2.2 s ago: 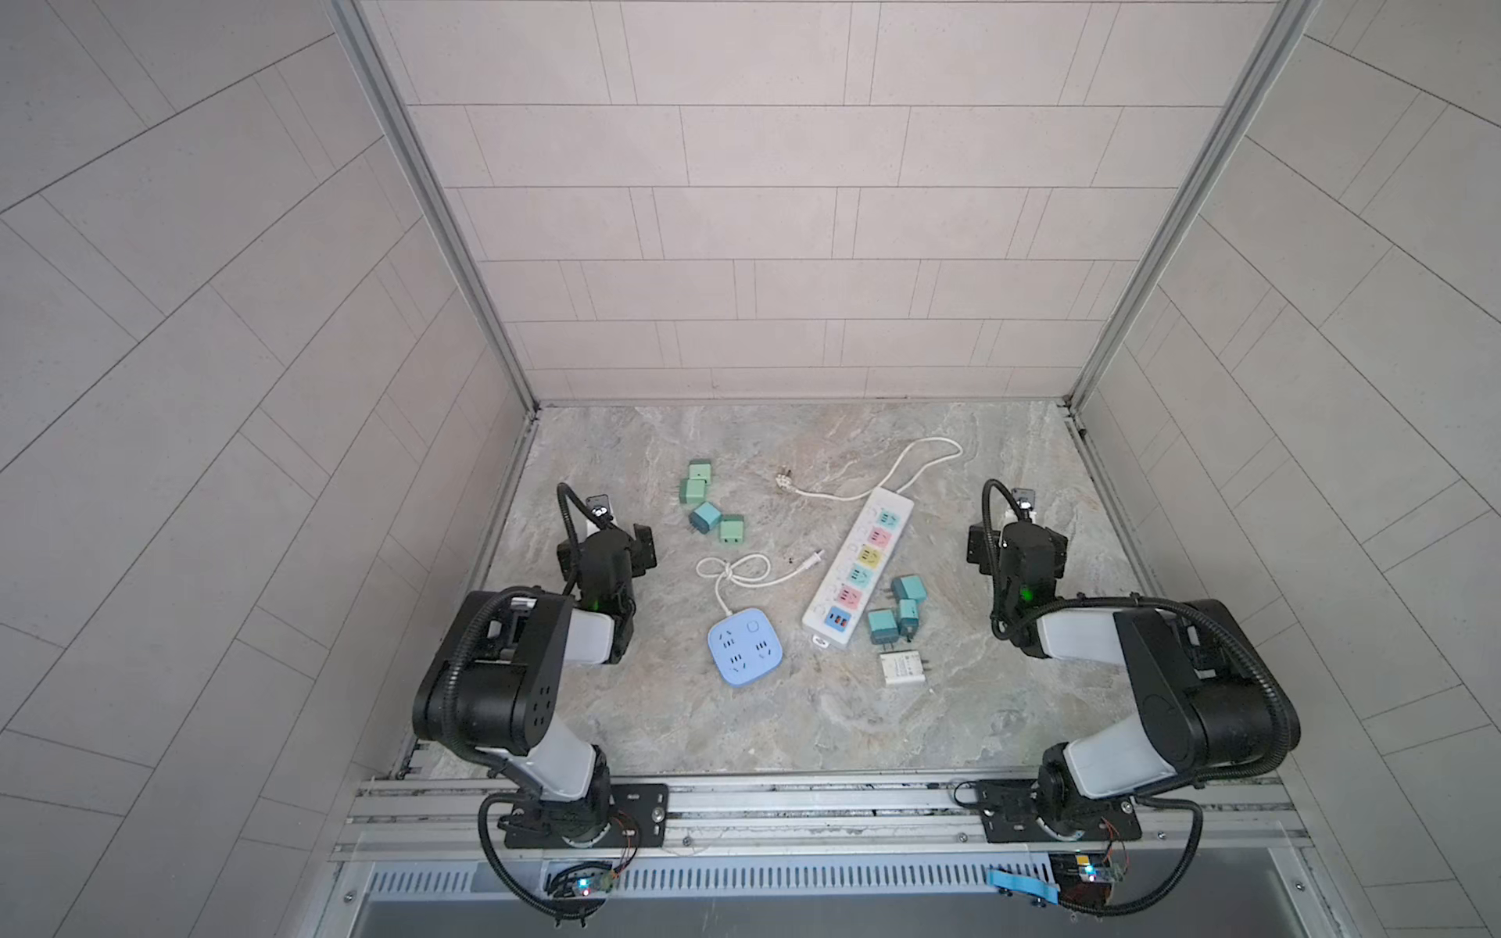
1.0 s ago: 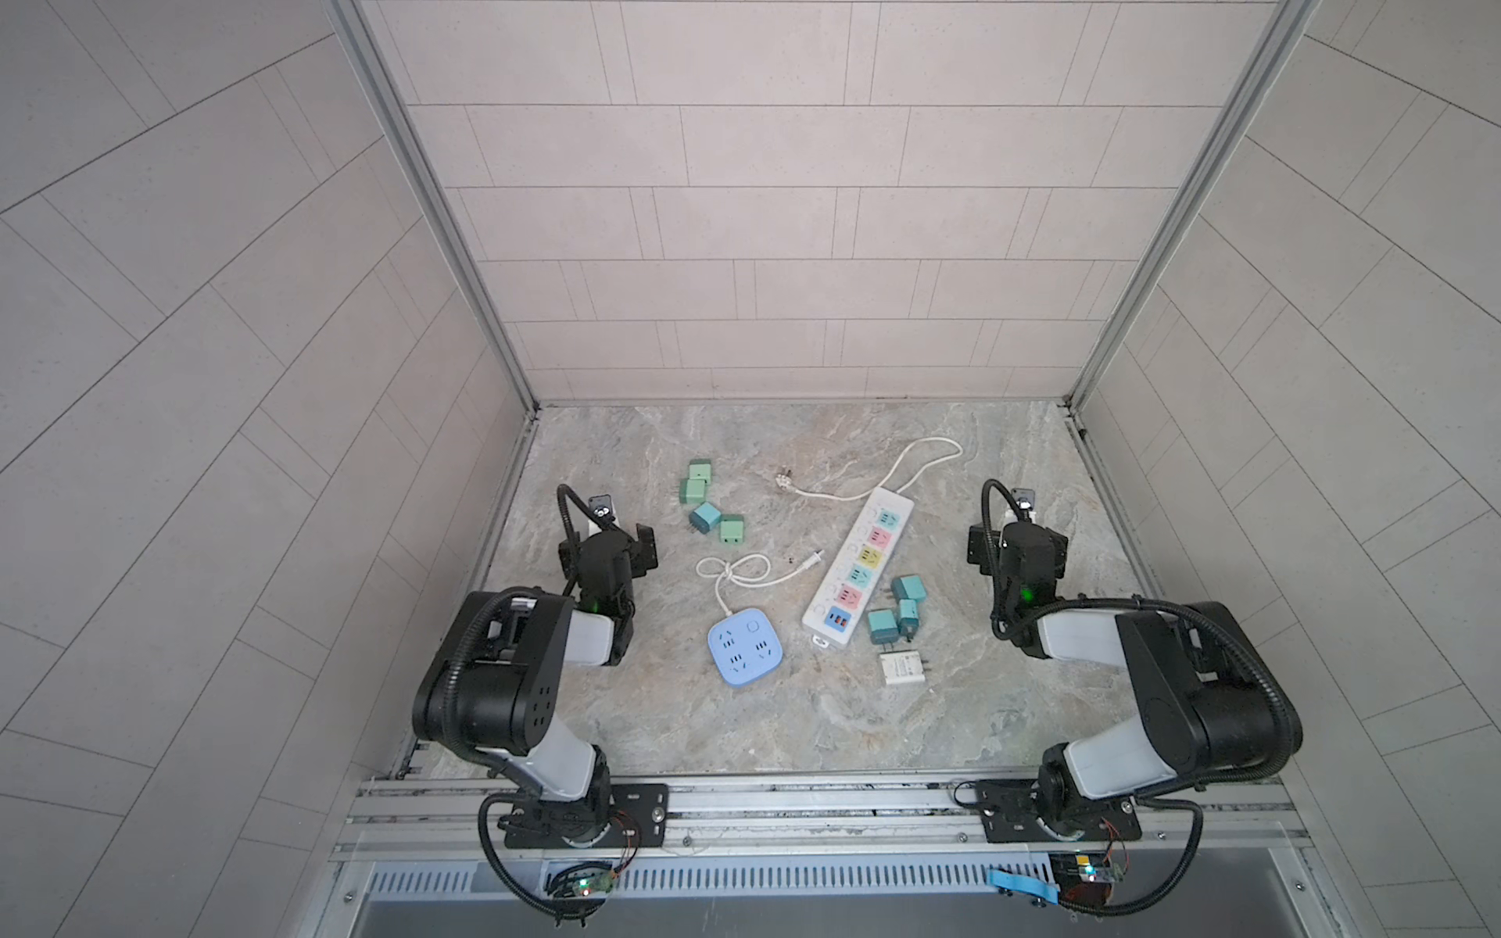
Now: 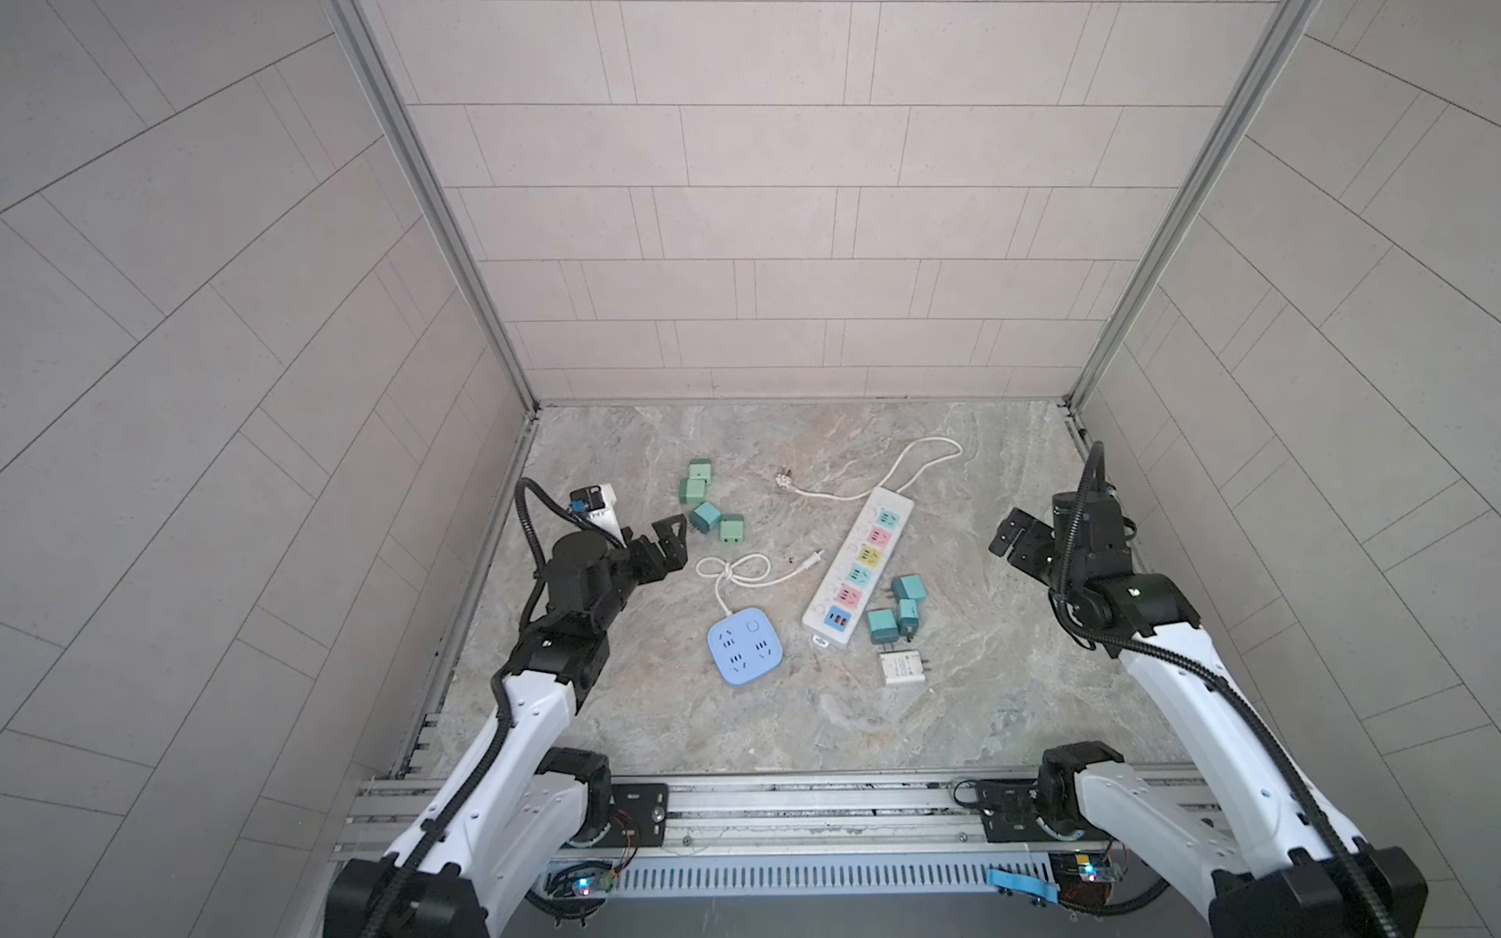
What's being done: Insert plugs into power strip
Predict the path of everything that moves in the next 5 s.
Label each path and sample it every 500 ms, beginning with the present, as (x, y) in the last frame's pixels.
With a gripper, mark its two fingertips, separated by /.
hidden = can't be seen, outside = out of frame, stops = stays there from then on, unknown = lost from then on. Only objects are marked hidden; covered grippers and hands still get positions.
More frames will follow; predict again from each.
left gripper: (664, 525)/(683, 558) (711, 558)/(718, 594) (758, 591)/(753, 630) (804, 624)/(788, 666) (816, 617)/(840, 653) (818, 611)/(858, 644) (820, 623)/(863, 656) (815, 620)/(856, 655) (803, 589)/(837, 626) (806, 569)/(841, 608) (815, 553)/(849, 593)
right gripper: (992, 549)/(1037, 572) (960, 575)/(993, 578) (928, 600)/(949, 583) (896, 626)/(905, 589) (925, 551)/(953, 554) (901, 485)/(938, 501) (907, 474)/(937, 486) (934, 498)/(961, 514) (969, 551)/(993, 566) (957, 600)/(968, 588) (928, 629)/(930, 595)

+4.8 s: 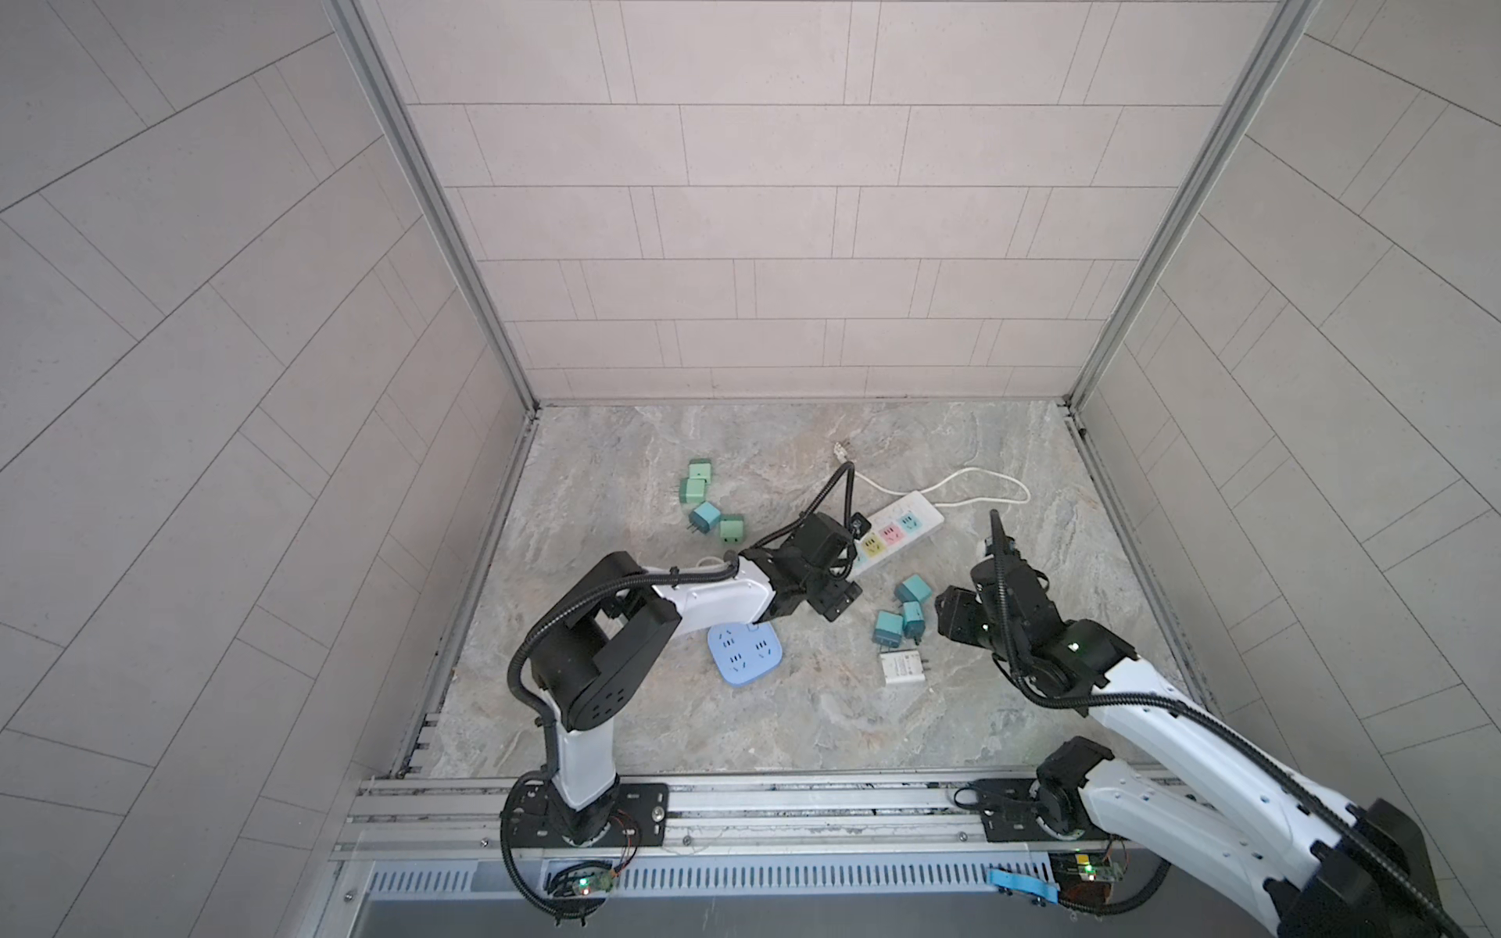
teal plug: (912, 619) hidden (912, 619) hidden hidden (898, 575) (861, 590) (849, 610) (828, 605) stops
left gripper: (811, 560)/(847, 600) (821, 542)/(854, 582) (826, 544)/(863, 589) (786, 509)/(830, 539) (767, 527)/(801, 550) (797, 522)/(832, 555) (816, 534)/(835, 570) (816, 553)/(826, 593) (816, 579)/(818, 624) (814, 586)/(816, 624) (817, 593)/(819, 619)
right gripper: (943, 628)/(945, 596) (905, 631)/(908, 593) (917, 631)/(919, 596) (905, 633)/(908, 593) (901, 629)/(904, 602) (897, 594)/(905, 572) (851, 604)/(872, 582) (840, 624)/(856, 598) (826, 624)/(837, 593) (818, 624)/(830, 593) (818, 627)/(830, 581)

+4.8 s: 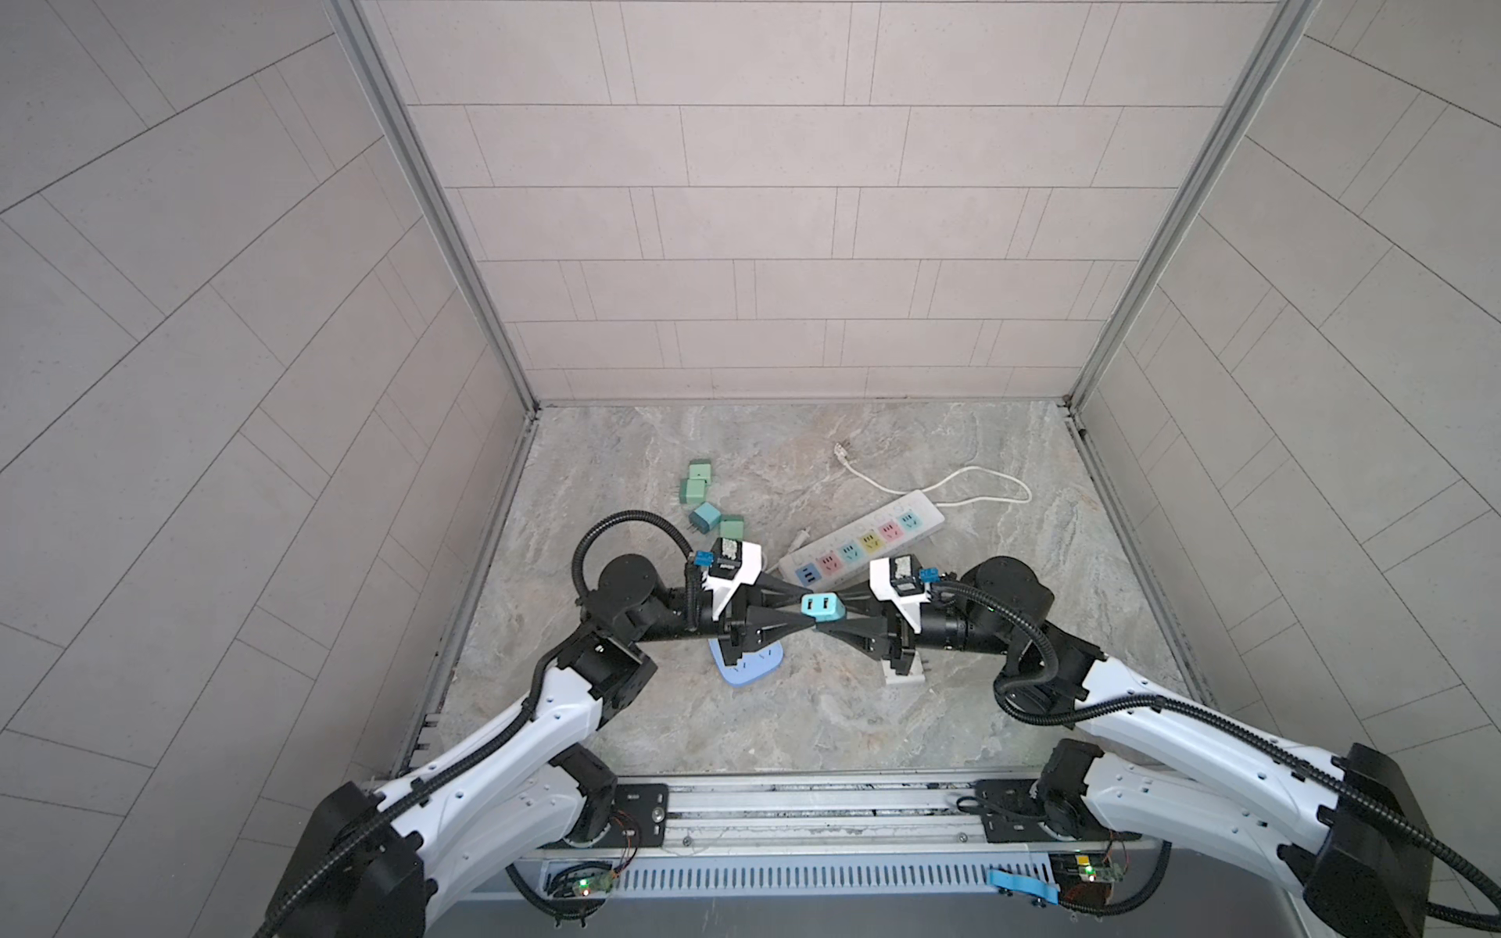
teal plug: (823, 607) (826, 607) (823, 577) (827, 563) (830, 552) stops
left gripper: (816, 593)/(818, 619) (818, 593)/(821, 619) (816, 563)/(826, 586) (817, 552)/(830, 574) (818, 543)/(833, 564) stops
right gripper: (818, 624)/(830, 593) (818, 631)/(830, 563) (873, 584)/(922, 532) (882, 576)/(901, 538) (890, 569)/(887, 541) (894, 567)/(889, 537) (894, 567)/(889, 537) (889, 569)/(884, 538) (858, 568)/(852, 538) (830, 561)/(825, 532) (835, 562)/(831, 533)

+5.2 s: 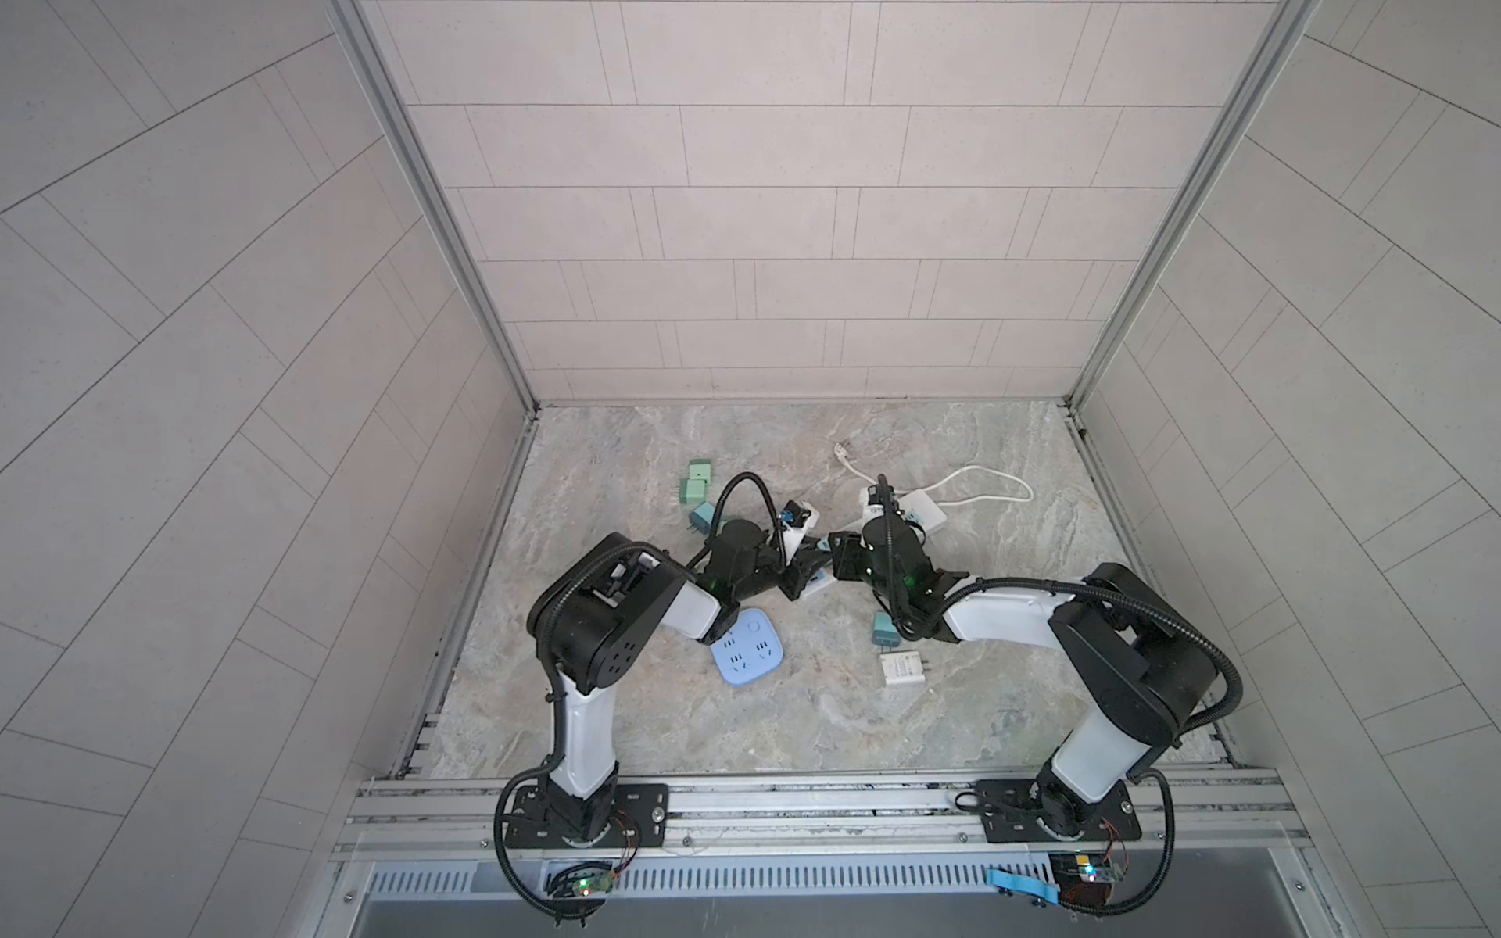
teal plug: (886, 628) (886, 628) (886, 628) (886, 628) (887, 628) (888, 628) (887, 625) (885, 620) (886, 616) (881, 593) (841, 585)
left gripper: (818, 537)/(833, 556) (816, 542)/(830, 560) (807, 542)/(824, 557) (797, 542)/(818, 553) (829, 570)/(846, 591) (860, 598)/(873, 628) (876, 607)/(886, 638) (883, 601)/(888, 630) (886, 602)/(892, 624) (879, 580)/(895, 597) (830, 573)/(855, 592)
right gripper: (837, 565)/(833, 537) (835, 570)/(830, 539) (882, 589)/(883, 557) (929, 607)/(936, 575) (919, 619)/(924, 588) (909, 631)/(912, 602) (901, 633)/(904, 605) (895, 629)/(897, 601) (904, 627)/(906, 598) (938, 604)/(934, 571) (934, 585)/(913, 543)

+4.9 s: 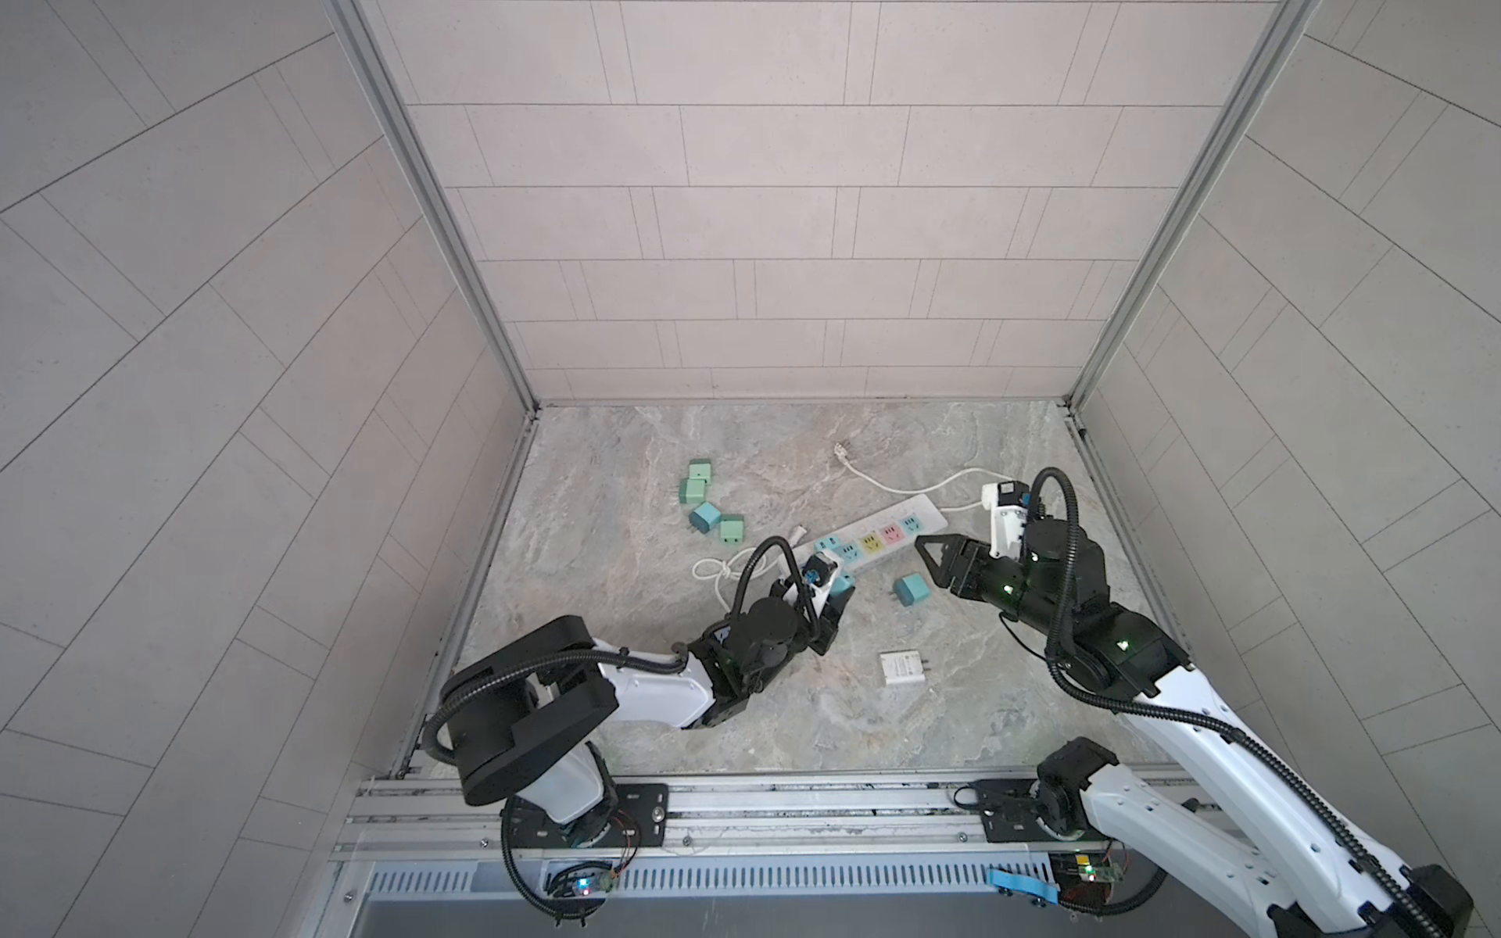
teal plug: (840, 584) (847, 588) (854, 593) (858, 592) (856, 584) (855, 575) (862, 563) (867, 544) (856, 535) stops
left gripper: (828, 572)/(854, 591) (836, 578)/(860, 597) (844, 585)/(866, 604) (831, 586)/(856, 601) (787, 581)/(822, 584) (742, 575)/(788, 568) (724, 580)/(773, 571) (738, 588)/(783, 588) (738, 574)/(785, 581) (732, 553)/(779, 569) (728, 542)/(767, 549)
right gripper: (938, 582)/(917, 539) (918, 598)/(898, 558) (898, 614)/(879, 577) (883, 618)/(865, 585) (873, 605)/(859, 574) (864, 592)/(853, 564) (868, 576)/(857, 552) (874, 555)/(862, 532) (864, 543)/(849, 523) stops

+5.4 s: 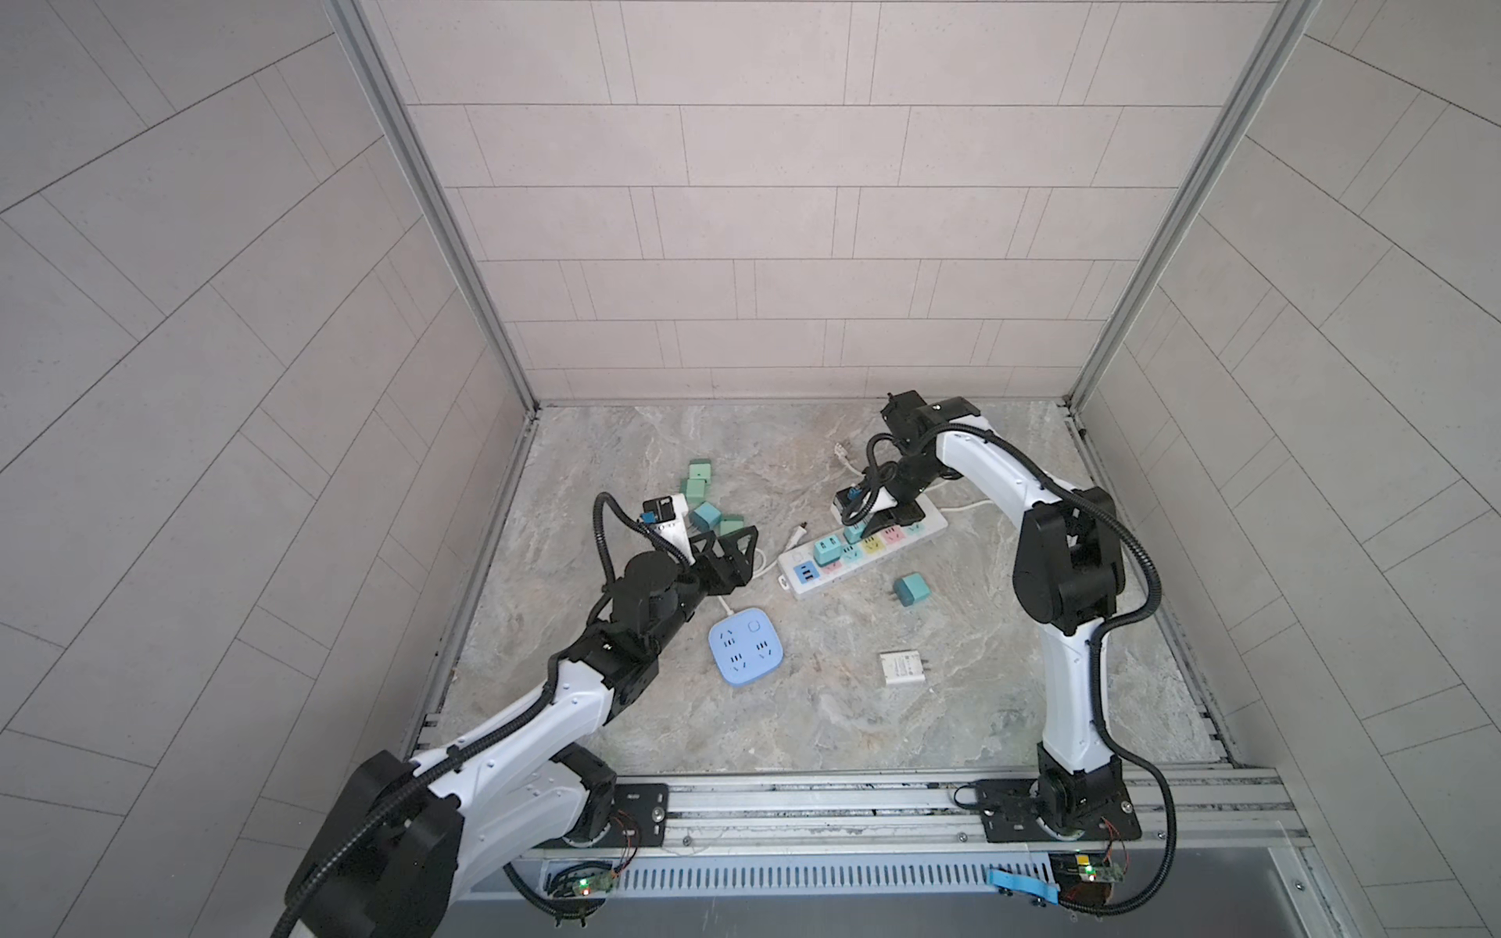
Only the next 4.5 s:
left gripper: (725, 532)/(758, 532) (730, 530)/(763, 530) (734, 532)/(769, 532) (736, 531)/(771, 531) (738, 530)/(773, 530) (742, 532)/(779, 533) (754, 530)/(789, 536) (795, 532)/(817, 553) (817, 536)/(833, 562) (820, 539)/(835, 563)
right gripper: (861, 539)/(844, 523) (860, 546)/(844, 528) (856, 546)/(842, 528) (854, 548)/(840, 529) (857, 557)/(838, 528) (866, 534)/(855, 498) (886, 475)/(899, 453) (883, 518)/(890, 491) (864, 533)/(867, 505) (860, 539)/(861, 510)

